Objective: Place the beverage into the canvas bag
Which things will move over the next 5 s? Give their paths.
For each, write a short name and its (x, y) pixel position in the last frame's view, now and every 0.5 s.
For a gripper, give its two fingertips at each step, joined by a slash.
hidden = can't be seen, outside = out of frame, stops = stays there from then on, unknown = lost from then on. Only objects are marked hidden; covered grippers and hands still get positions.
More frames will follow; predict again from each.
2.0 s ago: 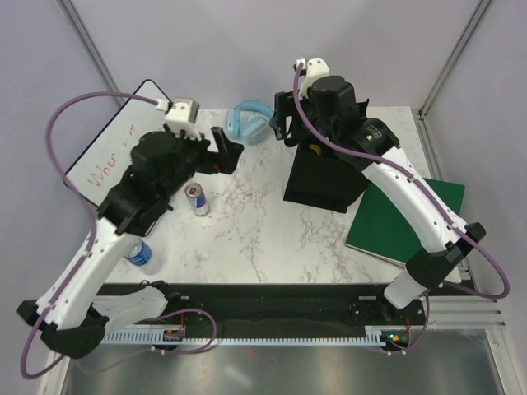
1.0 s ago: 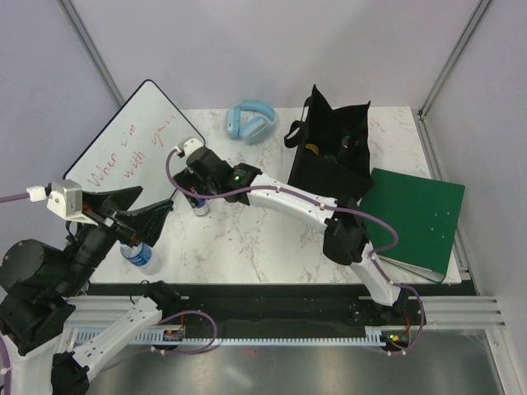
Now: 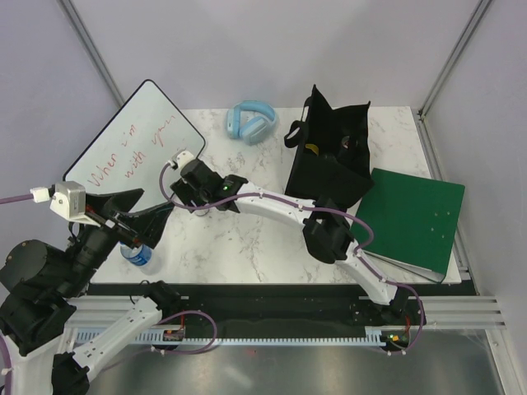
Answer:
blue and silver drink can: (197, 199) (207, 180) (225, 147) hidden (326, 121) (327, 138) hidden hidden hidden hidden hidden
robot's left gripper: (144, 189)/(172, 201) (144, 189)/(173, 201) (146, 190)/(174, 201) (156, 193)/(184, 203) (168, 193)/(196, 202) (172, 194)/(200, 202) stops
robot's right gripper: (187, 201)/(203, 187) (193, 199)/(205, 188) (209, 150)/(226, 139) (283, 102)/(305, 95) (329, 109)/(351, 106) (323, 133)/(342, 130) (305, 140)/(322, 137) (303, 142)/(319, 140) (315, 137)/(331, 136) (311, 134)/(328, 133) (318, 133)/(334, 132)

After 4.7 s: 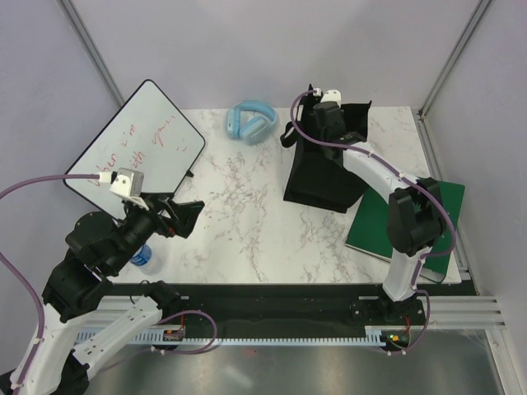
robot's left gripper: (174, 193)/(202, 201) (174, 193)/(202, 201) (174, 193)/(202, 200) (174, 193)/(202, 201) (174, 193)/(202, 201) (174, 193)/(202, 200) (167, 202)/(196, 200) (140, 224)/(168, 212) (117, 236)/(143, 217) (129, 236)/(150, 213) (108, 227)/(132, 200)
robot's right gripper: (315, 133)/(332, 133) (318, 133)/(335, 133) (319, 134)/(335, 134) (328, 136)/(345, 136) (328, 134)/(345, 135) (330, 139)/(347, 140) (330, 141)/(349, 141) (329, 135)/(349, 134) (328, 124)/(349, 122) (330, 120)/(351, 119) (302, 130)/(323, 126)

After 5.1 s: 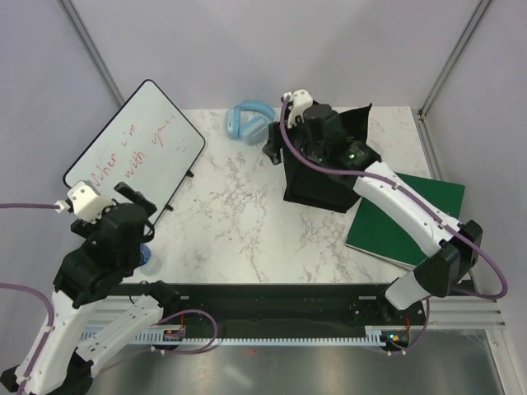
water bottle with blue label: (139, 255) (139, 255) (139, 255) (139, 255) (139, 255) (159, 248) (207, 200) (270, 133) (326, 123) (334, 143) (334, 149)
robot's left gripper: (111, 218)/(137, 194) (107, 175)/(130, 167) (105, 176)/(124, 177) (90, 185)/(107, 189) (88, 186)/(106, 190) (101, 187)/(121, 188) (126, 181)/(152, 178) (173, 177)/(199, 176) (236, 153)/(261, 151) (271, 145)/(295, 143) (285, 150)/(305, 146)
robot's right gripper: (264, 149)/(284, 140) (175, 213)/(189, 192) (122, 244)/(130, 216) (123, 254)/(129, 228) (119, 254)/(124, 231) (128, 244)/(131, 234) (183, 182)/(190, 173) (257, 98)/(268, 92) (331, 72)/(343, 69) (333, 121)/(344, 118) (332, 128)/(342, 126)

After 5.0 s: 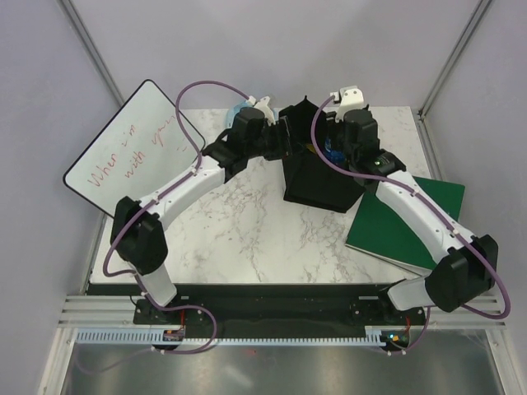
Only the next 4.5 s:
water bottle with blue label: (334, 150) (339, 154) (342, 151) (338, 144) (339, 143) (347, 150) (349, 153) (341, 155) (332, 156) (326, 157)
robot's left gripper: (290, 150)/(304, 148) (300, 150)/(300, 150) (303, 153)/(303, 153) (300, 156)/(300, 156) (298, 158)/(298, 158) (298, 158)/(298, 158) (298, 157)/(298, 157) (297, 157)/(300, 157) (294, 156)/(303, 156) (269, 148)/(293, 150)
robot's right gripper: (333, 129)/(343, 127) (342, 133)/(351, 132) (348, 126)/(358, 126) (342, 112)/(352, 111) (342, 119)/(352, 118) (349, 126)/(358, 124) (349, 129)/(359, 128) (327, 140)/(343, 136) (332, 125)/(349, 122) (341, 123)/(371, 123)

